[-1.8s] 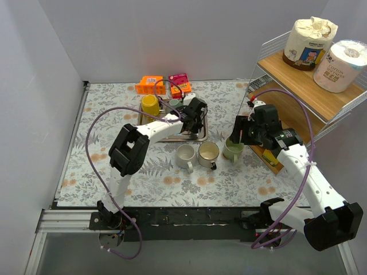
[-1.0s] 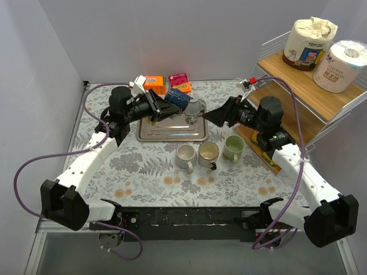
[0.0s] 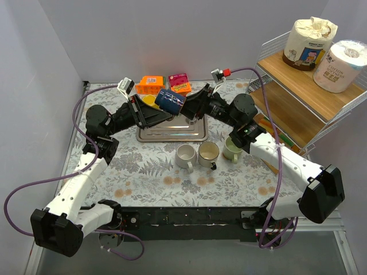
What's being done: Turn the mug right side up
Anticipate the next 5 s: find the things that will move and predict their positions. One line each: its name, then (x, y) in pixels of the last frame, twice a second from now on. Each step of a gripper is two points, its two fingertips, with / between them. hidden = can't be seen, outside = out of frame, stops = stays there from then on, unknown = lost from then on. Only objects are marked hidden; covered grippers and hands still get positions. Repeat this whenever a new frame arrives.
dark blue mug: (170, 102) (168, 104) (166, 123) (163, 146) (162, 159) stops
robot's left gripper: (171, 115)/(171, 114) (170, 119)/(171, 110) (119, 132)/(135, 116) (110, 130)/(128, 115) (112, 129)/(130, 115) (114, 132)/(133, 118) (111, 124)/(129, 110) (116, 118)/(135, 105) (127, 120)/(145, 108) (130, 126)/(148, 114) (130, 129)/(148, 117)
robot's right gripper: (172, 104)/(175, 100) (174, 105)/(174, 105) (170, 137)/(170, 137) (163, 154)/(163, 154) (166, 154)/(166, 154) (166, 157)/(168, 155) (159, 158)/(167, 147) (179, 114)/(192, 104) (197, 122)/(205, 111) (201, 108)/(207, 95) (200, 112)/(204, 100)

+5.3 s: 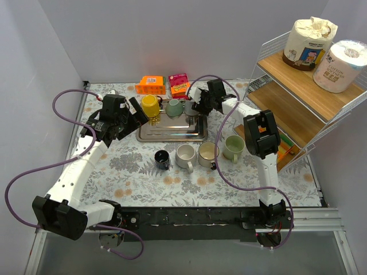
grey-blue footed mug: (192, 107) (192, 109) (192, 109) (192, 108) (191, 107) (189, 105) (186, 101) (179, 94) (166, 81) (161, 76) (160, 76)
robot's left gripper: (130, 131)/(148, 119) (129, 134)/(147, 122) (129, 135)/(147, 123) (129, 135)/(147, 123) (129, 136)/(147, 123) (129, 135)/(147, 123) (132, 133)/(149, 122) (147, 125)/(161, 119) (159, 107)/(167, 107) (160, 97)/(166, 96) (162, 95)/(165, 93)
robot's right gripper: (199, 111)/(202, 101) (200, 115)/(202, 110) (198, 115)/(201, 109) (199, 110)/(200, 108) (198, 111)/(200, 108) (198, 110)/(198, 110) (197, 114)/(197, 114) (185, 99)/(185, 99) (171, 86)/(171, 87) (167, 87)/(167, 87) (165, 89)/(165, 89)

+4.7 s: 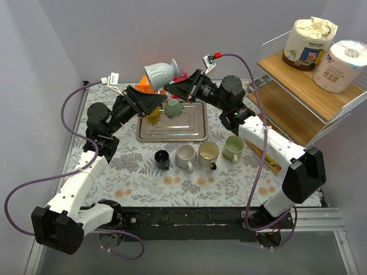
grey-blue footed mug: (161, 76) (159, 76) (158, 76) (158, 78) (156, 81) (142, 86) (119, 102) hidden (100, 155) hidden hidden
robot's left gripper: (161, 97)/(166, 95) (163, 95)/(165, 93) (163, 95)/(164, 94) (162, 97)/(163, 96) (161, 98)/(162, 97) (154, 101)/(156, 100) (126, 117)/(128, 115) (104, 148)/(107, 146) (109, 157)/(112, 155) (106, 163)/(109, 161) (100, 169)/(109, 157)
robot's right gripper: (166, 87)/(166, 87) (163, 89)/(163, 89) (160, 90)/(160, 90) (160, 92)/(160, 92) (160, 94)/(162, 94) (159, 98)/(162, 99) (170, 115)/(176, 117) (177, 117)/(183, 120) (183, 117)/(188, 120) (189, 117)/(194, 120) (189, 117)/(194, 121)

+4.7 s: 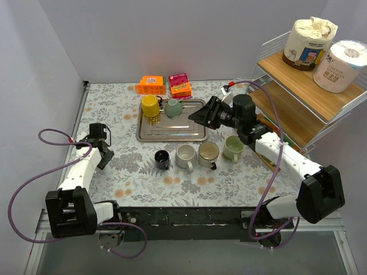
teal green cup: (174, 108) (174, 108) (174, 108) (174, 108) (174, 108) (173, 108) (173, 109) (173, 113) (173, 116) stops
robot's left gripper: (103, 166)/(107, 161) (96, 165)/(108, 148) (95, 158)/(109, 139) (106, 138)/(122, 122) (110, 137)/(127, 122) (111, 137)/(128, 122) (112, 138)/(129, 123) (112, 140)/(129, 125) stops
robot's right gripper: (189, 116)/(195, 120) (187, 117)/(194, 121) (185, 105)/(195, 104) (178, 92)/(189, 91) (179, 89)/(182, 89) (178, 95)/(181, 95) (178, 99)/(181, 99) (180, 108)/(183, 108) (180, 114)/(186, 112) (179, 118)/(185, 113) (178, 121)/(183, 116)

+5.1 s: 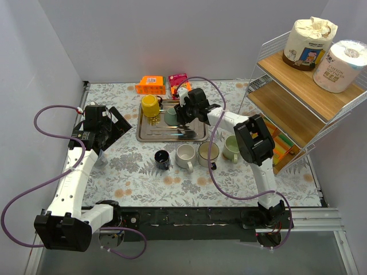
teal green cup: (173, 116) (174, 115) (174, 114) (168, 105) (156, 74) (148, 71) (144, 71) (145, 71) (148, 73) (153, 74) (158, 76)
robot's left gripper: (113, 141)/(130, 126) (113, 141)/(130, 126) (113, 141)/(130, 126) (122, 136)/(138, 122) (150, 118)/(162, 113) (154, 95)/(158, 94) (154, 88)/(154, 87) (151, 89)/(152, 87) (154, 90)/(154, 89) (154, 89)/(155, 88) (156, 93)/(157, 91)
robot's right gripper: (178, 120)/(182, 117) (179, 119)/(182, 116) (180, 117)/(180, 117) (176, 109)/(176, 109) (165, 80)/(165, 80) (165, 75)/(165, 75) (154, 84)/(154, 84) (154, 84)/(154, 84) (154, 85)/(154, 85) (156, 85)/(156, 85) (155, 95)/(159, 95)

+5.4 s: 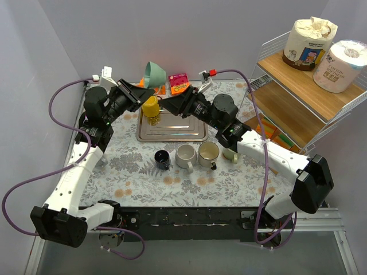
teal green cup: (154, 76) (130, 103) (123, 132) (120, 148) (120, 154) (120, 155) hidden (120, 156) stops
robot's left gripper: (153, 91)/(154, 90) (131, 110)/(133, 108) (124, 146)/(126, 145) (123, 162)/(125, 160) (123, 162)/(125, 160) (121, 169)/(125, 165) (118, 169)/(128, 159) (124, 135)/(141, 120) (138, 115)/(156, 109) (139, 93)/(155, 87) (141, 98)/(152, 95)
robot's right gripper: (159, 101)/(164, 101) (166, 110)/(171, 111) (169, 113)/(174, 114) (170, 114)/(175, 115) (173, 116)/(178, 117) (176, 115)/(180, 117) (177, 116)/(182, 118) (178, 116)/(184, 118) (186, 124)/(197, 125) (192, 124)/(204, 126) (195, 123)/(207, 125)

